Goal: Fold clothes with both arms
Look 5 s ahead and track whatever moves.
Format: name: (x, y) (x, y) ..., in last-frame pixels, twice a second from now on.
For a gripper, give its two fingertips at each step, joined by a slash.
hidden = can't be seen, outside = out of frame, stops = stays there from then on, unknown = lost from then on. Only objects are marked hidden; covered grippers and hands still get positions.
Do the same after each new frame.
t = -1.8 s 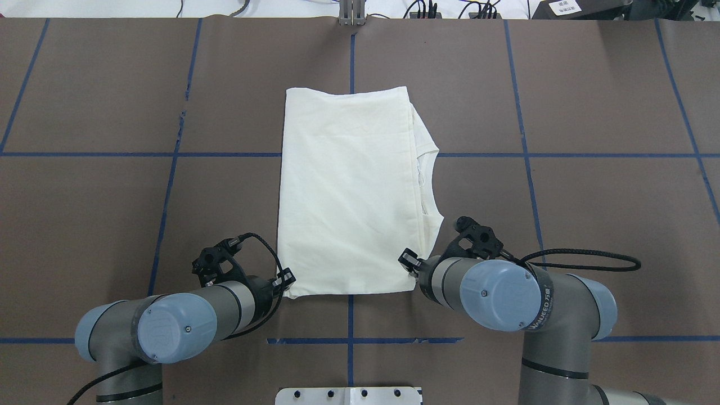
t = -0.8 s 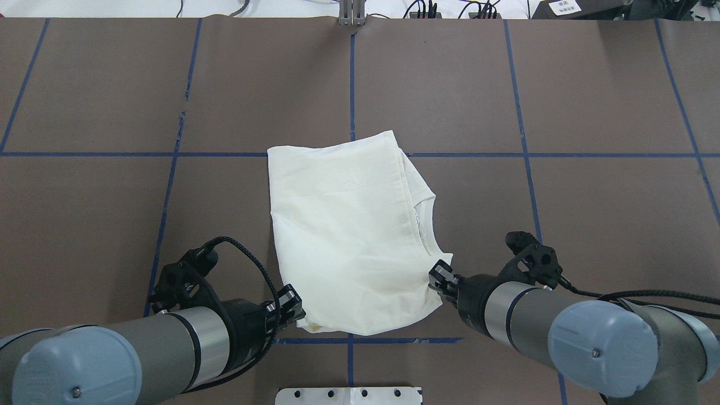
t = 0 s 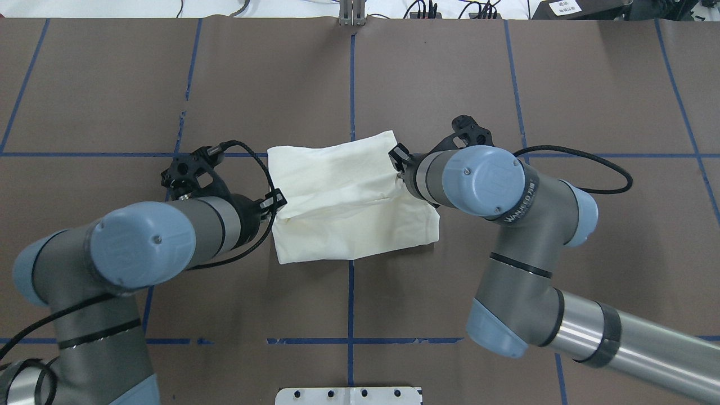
robot's left gripper: (272, 210)/(272, 209) (266, 161)/(267, 161) (265, 150)/(267, 150) (248, 160)/(260, 155) (257, 168)/(258, 168) (293, 199)/(293, 199) (301, 252)/(302, 252) (305, 260)/(305, 260) (320, 239)/(320, 239) (309, 239)/(309, 239) (289, 242)/(289, 242)
robot's right gripper: (402, 175)/(404, 177) (397, 161)/(398, 162) (395, 154)/(396, 155) (395, 153)/(396, 154) (395, 152)/(397, 153) (395, 152)/(397, 153) (395, 152)/(397, 153) (391, 141)/(398, 147) (377, 122)/(407, 148) (383, 125)/(414, 152) (382, 128)/(414, 155)

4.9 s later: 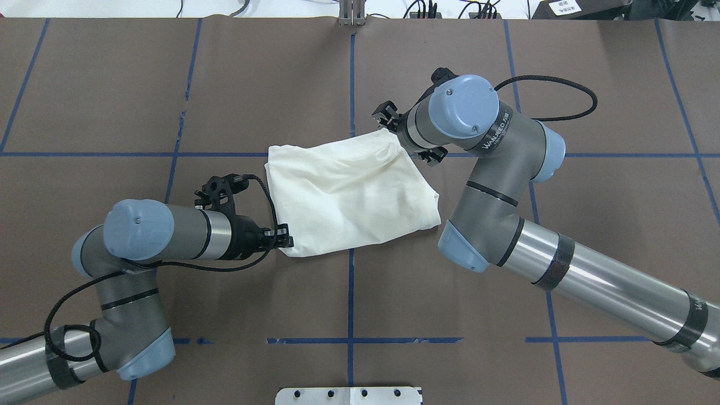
robot's left gripper: (293, 241)/(293, 241) (267, 237)/(268, 237) (263, 225)/(263, 225) (261, 225)/(261, 225) (251, 210)/(251, 210) (223, 174)/(223, 174) (84, 120)/(85, 121) outside outside outside outside
robot's right gripper: (383, 127)/(414, 154) (369, 158)/(401, 182) (370, 185)/(387, 195) (369, 139)/(369, 139) (403, 98)/(403, 98) (476, 88)/(476, 88) (640, 84)/(640, 84) outside outside outside outside

